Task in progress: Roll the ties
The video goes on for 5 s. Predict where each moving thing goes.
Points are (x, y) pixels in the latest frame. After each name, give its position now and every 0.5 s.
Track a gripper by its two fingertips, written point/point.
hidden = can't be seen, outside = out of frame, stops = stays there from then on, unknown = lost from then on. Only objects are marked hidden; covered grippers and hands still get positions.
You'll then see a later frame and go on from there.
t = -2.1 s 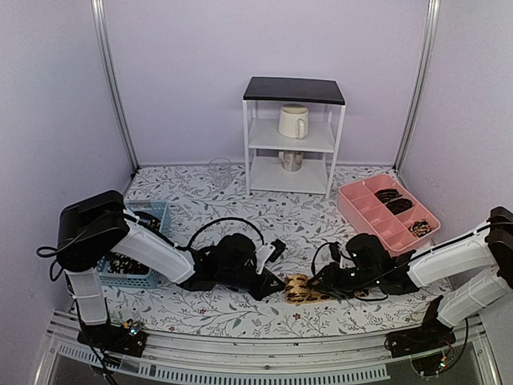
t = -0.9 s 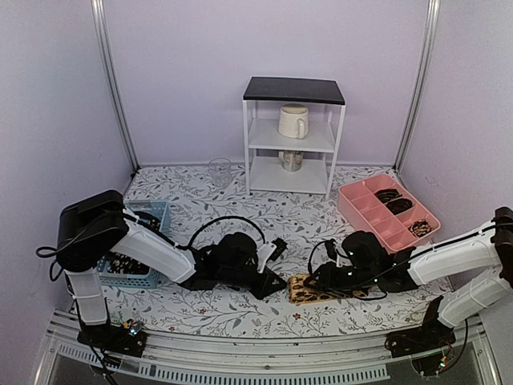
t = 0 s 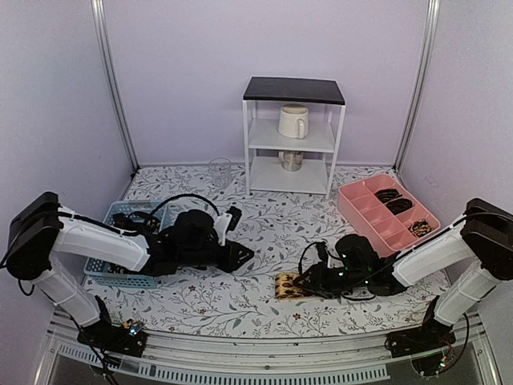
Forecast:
yellow patterned tie: (305, 286) (290, 281) (290, 280) (290, 280) (291, 280) stops
robot's left gripper: (247, 252)/(253, 254) (232, 267)/(235, 268) (255, 273)/(255, 273) (264, 270)/(265, 270) (273, 269)/(274, 269) (275, 269)/(275, 269) (279, 272)/(279, 272) (278, 273)/(279, 273) (277, 272)/(277, 272) (257, 279)/(258, 279) (263, 281)/(264, 282)
robot's right gripper: (294, 284)/(301, 288) (277, 278)/(285, 283) (282, 276)/(290, 281) (288, 275)/(295, 279) (289, 275)/(296, 279) (289, 274)/(297, 278) (289, 275)/(297, 278) (284, 267)/(294, 272) (281, 274)/(291, 278) stops

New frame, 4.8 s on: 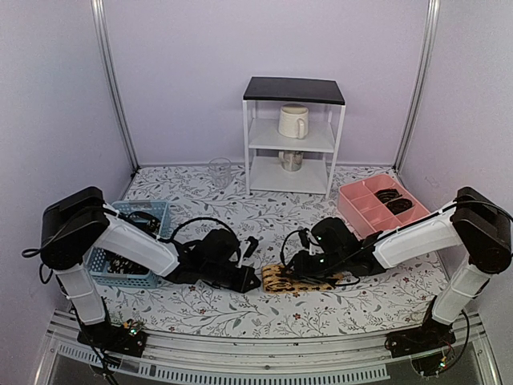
yellow patterned tie: (294, 279) (296, 278) (300, 277) (303, 277) (306, 277) (308, 277) stops
robot's left gripper: (259, 284)/(259, 284) (268, 277)/(268, 277) (278, 271)/(278, 271) (285, 271)/(286, 272) (286, 271)/(287, 272) (288, 270)/(289, 271) (287, 270)/(291, 271) (286, 254)/(298, 274) (298, 261)/(305, 289) (307, 263)/(310, 290) (309, 274)/(308, 292)
robot's right gripper: (283, 273)/(291, 275) (289, 273)/(297, 275) (298, 274)/(306, 277) (304, 276)/(312, 278) (309, 269)/(319, 272) (300, 266)/(313, 272) (300, 268)/(311, 271) (313, 271)/(322, 274) stops

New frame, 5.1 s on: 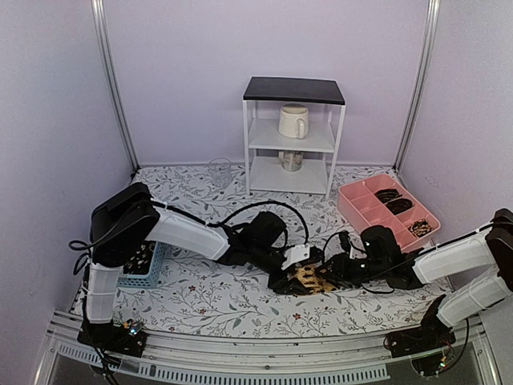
yellow patterned tie: (309, 278) (305, 281) (298, 285) (298, 285) (298, 285) (297, 284) (297, 284) (300, 282) stops
robot's left gripper: (308, 273)/(307, 293) (284, 266)/(288, 287) (291, 267)/(292, 267) (294, 277)/(294, 277) (294, 276)/(294, 277) (281, 278)/(281, 278) (272, 288)/(273, 288) (286, 278)/(286, 279) (295, 273)/(295, 273) (279, 269)/(280, 270) (282, 282)/(282, 283)
robot's right gripper: (316, 271)/(323, 275) (311, 275)/(316, 279) (303, 277)/(309, 281) (304, 273)/(311, 278) (299, 278)/(307, 281) (299, 279)/(305, 282) (299, 279)/(305, 281) (304, 278)/(311, 280) stops

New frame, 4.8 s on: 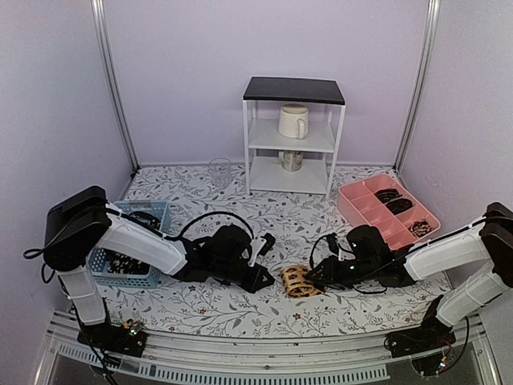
yellow patterned tie: (301, 282) (303, 281) (306, 280) (308, 280) (309, 279) (312, 279) (314, 279) (316, 279) (317, 280) stops
robot's left gripper: (273, 282)/(273, 282) (287, 280)/(287, 280) (292, 276)/(293, 277) (293, 276)/(294, 276) (293, 275)/(294, 276) (288, 272)/(295, 275) (285, 271)/(301, 270) (292, 277)/(307, 273) (303, 278)/(317, 271) (309, 281)/(323, 272) (312, 282)/(321, 277)
robot's right gripper: (307, 277)/(313, 279) (310, 278)/(315, 280) (315, 277)/(321, 279) (313, 272)/(324, 277) (306, 273)/(318, 277) (318, 273)/(328, 275) (321, 275)/(329, 277) (324, 276)/(332, 278) (326, 277)/(333, 280) stops

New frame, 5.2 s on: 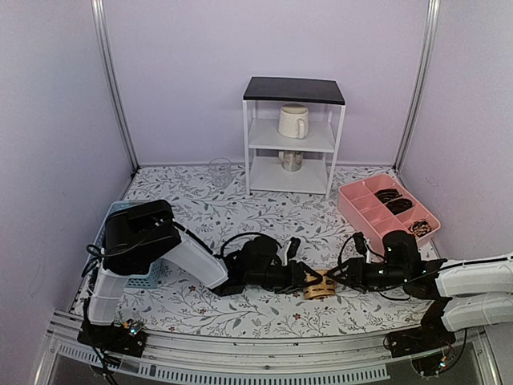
yellow patterned tie: (319, 284) (319, 303) (316, 315) (313, 312) (312, 311) (310, 310) (307, 309) (303, 306) (304, 306) (307, 303) (313, 297)
robot's left gripper: (313, 283)/(321, 279) (313, 282)/(320, 287) (312, 305)/(316, 319) (310, 304)/(314, 321) (309, 304)/(313, 322) (306, 302)/(310, 320) (301, 302)/(306, 320) (287, 296)/(296, 320) (287, 300)/(292, 309) (290, 295)/(293, 302) (275, 290)/(282, 300)
robot's right gripper: (328, 274)/(335, 278) (336, 250)/(343, 248) (342, 254)/(344, 233) (335, 317)/(326, 284) (320, 324)/(313, 291) (319, 327)/(313, 291) (312, 320)/(307, 294) (309, 318)/(304, 295) (311, 319)/(307, 293) (314, 318)/(311, 293) (318, 303)/(318, 288)

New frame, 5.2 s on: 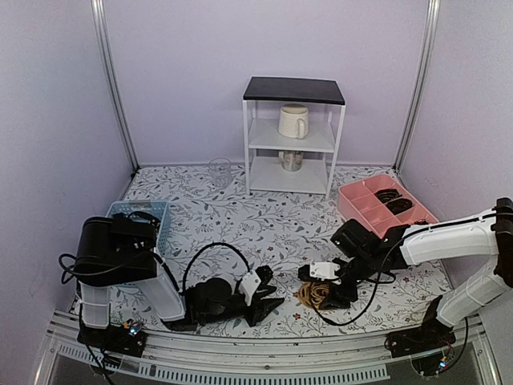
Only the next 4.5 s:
yellow patterned tie: (315, 294) (317, 293) (319, 290) (320, 288) (325, 268) (350, 227) (385, 202) (391, 205) (387, 213) (387, 224)
robot's left gripper: (275, 288)/(283, 299) (282, 287)/(289, 297) (281, 287)/(288, 297) (272, 288)/(279, 297) (267, 287)/(274, 295) (262, 285)/(270, 294) (256, 281)/(264, 290) stops
robot's right gripper: (321, 308)/(321, 284) (319, 309)/(320, 278) (321, 305)/(323, 279) (321, 295)/(323, 285) (328, 282)/(331, 272) (341, 228)/(350, 223) (384, 194)/(394, 197) (386, 192)/(394, 199) (383, 205)/(390, 213) (387, 211)/(392, 220)

